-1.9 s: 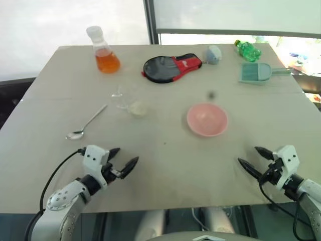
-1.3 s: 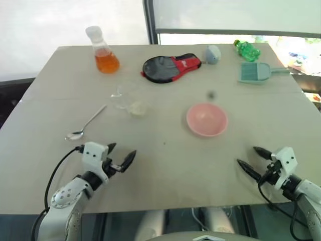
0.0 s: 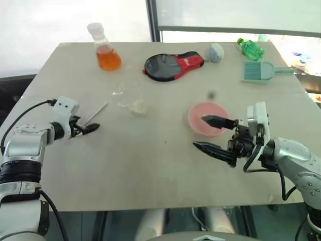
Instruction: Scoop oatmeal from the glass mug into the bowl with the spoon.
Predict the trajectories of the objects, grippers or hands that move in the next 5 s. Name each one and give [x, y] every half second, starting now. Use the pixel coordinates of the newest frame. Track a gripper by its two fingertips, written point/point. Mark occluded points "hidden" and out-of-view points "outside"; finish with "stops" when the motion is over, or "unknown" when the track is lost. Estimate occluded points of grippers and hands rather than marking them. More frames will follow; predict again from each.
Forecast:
metal spoon: [85, 125] [70, 107] [70, 63] [177, 91] [181, 103] [184, 104] [199, 104] [201, 102] [203, 100] [201, 60] [193, 66]
glass mug: [131, 100] [131, 100] [131, 100] [131, 100] [131, 100] [131, 100] [131, 100] [130, 100] [128, 100] [148, 100] [173, 100]
left gripper: [96, 125]/[100, 125] [75, 109]/[78, 109] [67, 67]/[72, 68] [174, 90]/[177, 92] [179, 101]/[182, 104] [161, 102]/[166, 105] [87, 96]/[102, 99] [97, 94]/[108, 97] [107, 92]/[113, 95] [137, 89]/[140, 93] [163, 87]/[166, 91]
right gripper: [193, 143]/[201, 118] [195, 138]/[205, 115] [196, 124]/[208, 104] [191, 81]/[206, 72] [187, 85]/[194, 82] [193, 87]/[196, 86] [209, 89]/[211, 87] [211, 87]/[214, 85] [214, 85]/[216, 84] [213, 39]/[216, 37] [198, 55]/[200, 53]

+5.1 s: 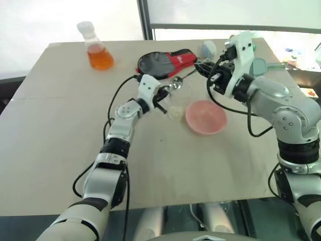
metal spoon: [192, 73] [202, 59] [193, 90] [189, 97] [198, 87] [210, 84] [213, 82] [211, 80] [211, 79] [220, 83] [238, 106]
glass mug: [177, 100] [175, 98] [179, 99] [179, 99] [181, 99] [188, 101] stops
pink bowl: [206, 118] [206, 118] [206, 118] [208, 118] [210, 118] [217, 120] stops
left gripper: [167, 86]/[170, 90] [165, 85]/[167, 89] [172, 82]/[174, 85] [176, 81]/[178, 84] [175, 81]/[177, 84] [181, 84]/[183, 88] [181, 83]/[183, 87] [179, 83]/[181, 87] stops
right gripper: [194, 64]/[197, 62] [213, 47]/[216, 45] [197, 81]/[199, 79] [193, 87]/[195, 85] [209, 72]/[211, 70] [226, 70]/[228, 69] [233, 68]/[234, 66] [232, 69]/[234, 67] [234, 69]/[236, 67] [245, 78]/[247, 75] [261, 107]/[263, 104]

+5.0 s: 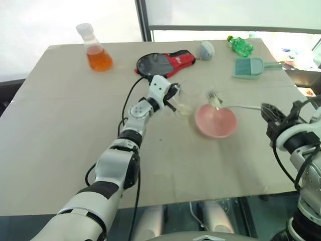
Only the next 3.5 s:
metal spoon: [238, 106] [244, 113] [241, 108] [226, 97] [206, 80] [190, 92] [187, 96] [187, 96]
left gripper: [178, 83]/[180, 87] [178, 85]/[180, 89] [177, 85]/[179, 89] [175, 86]/[177, 90] [171, 87]/[173, 91] [169, 89]/[173, 93] [165, 94]/[174, 101] [139, 122]/[155, 134]
right gripper: [261, 107]/[263, 104] [261, 104]/[262, 101] [249, 96]/[251, 93] [236, 83]/[239, 81] [221, 65]/[223, 63] [203, 71]/[206, 69] [207, 69]/[212, 66] [244, 119]/[261, 112]

